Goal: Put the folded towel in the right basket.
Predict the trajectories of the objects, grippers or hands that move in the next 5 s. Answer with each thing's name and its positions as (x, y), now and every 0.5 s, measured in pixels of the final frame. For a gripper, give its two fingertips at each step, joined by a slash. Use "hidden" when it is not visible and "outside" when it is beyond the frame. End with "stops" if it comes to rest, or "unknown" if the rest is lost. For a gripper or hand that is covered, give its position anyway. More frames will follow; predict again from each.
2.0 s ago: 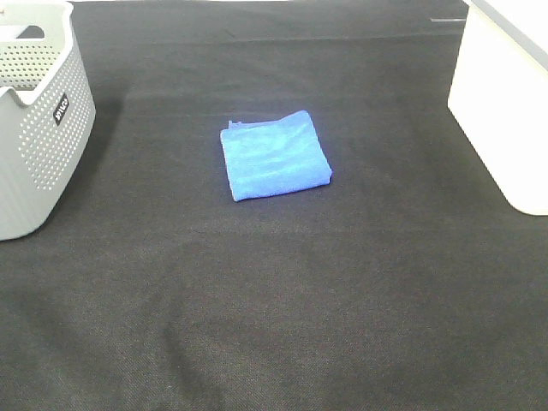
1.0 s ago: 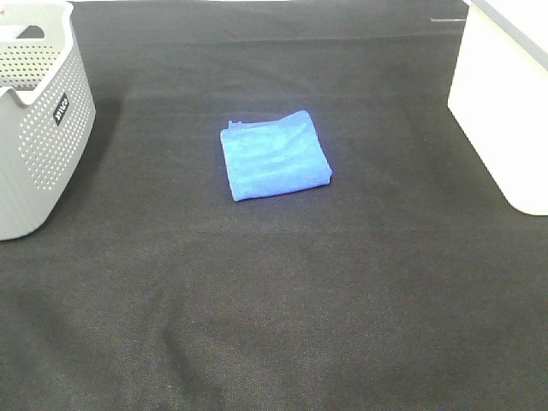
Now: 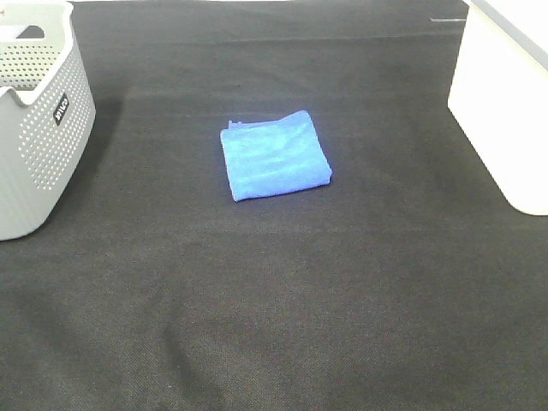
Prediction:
folded blue towel: (275, 157) (275, 157) (275, 157) (275, 157) (275, 157) (275, 157) (275, 157) (275, 157) (275, 157) (271, 149) (311, 86)
black robot gripper: outside outside outside outside outside outside (372, 55)/(437, 69) (310, 111)/(354, 134) (289, 138)/(328, 155) (265, 132)/(294, 137) (262, 116)/(277, 119)

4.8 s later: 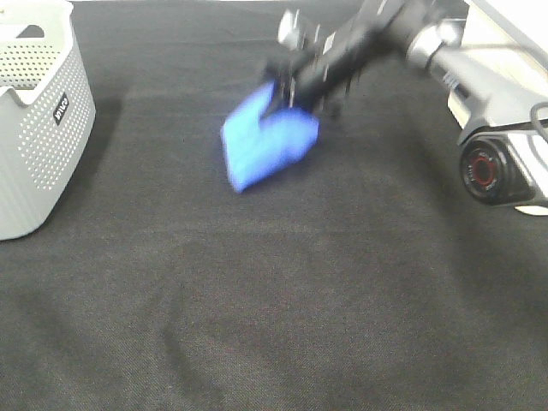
folded blue towel: (268, 137) (375, 10) hidden hidden hidden hidden hidden hidden hidden hidden hidden

